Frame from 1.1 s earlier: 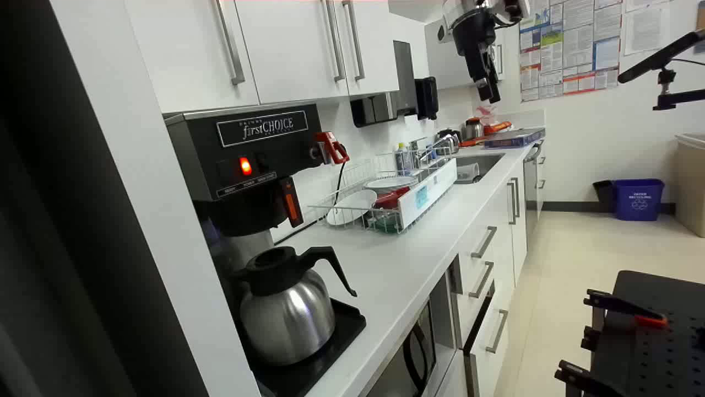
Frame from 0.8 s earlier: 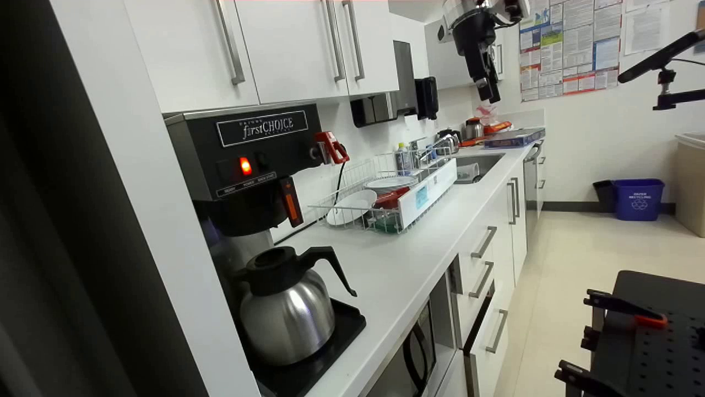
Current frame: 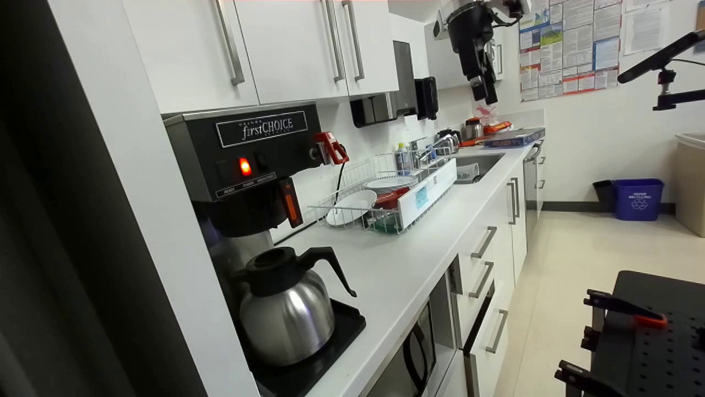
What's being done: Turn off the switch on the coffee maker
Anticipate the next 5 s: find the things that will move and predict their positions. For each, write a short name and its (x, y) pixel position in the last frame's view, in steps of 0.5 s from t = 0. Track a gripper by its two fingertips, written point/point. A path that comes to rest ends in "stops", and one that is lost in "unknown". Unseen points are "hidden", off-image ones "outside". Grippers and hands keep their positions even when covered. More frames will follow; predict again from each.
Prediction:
gripper: (492, 104)/(483, 100) (474, 101)/(464, 95) (473, 102)/(465, 95) (444, 119)/(431, 111) (427, 136)/(415, 129) (422, 138)/(407, 135) (360, 151)/(337, 153) (299, 149)/(298, 149) (288, 160)/(287, 160) (287, 154)/(287, 154) (277, 156)/(277, 156)

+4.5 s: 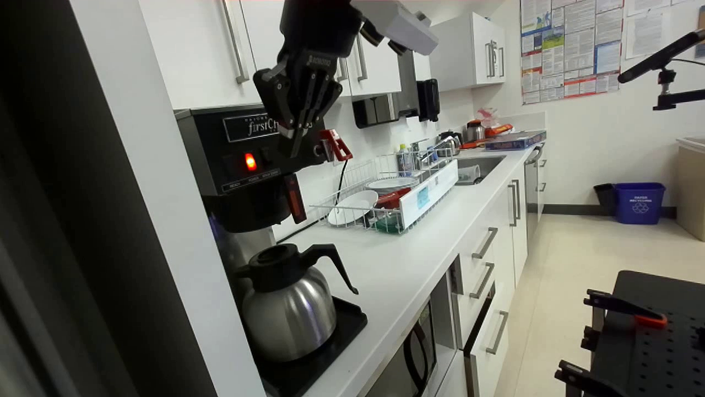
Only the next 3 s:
gripper: (287, 153)/(286, 153) (277, 157)/(276, 157) (265, 163)/(264, 163) (259, 168)/(258, 168) (259, 170)/(258, 170) (265, 166)/(264, 167) (317, 133)/(316, 133)

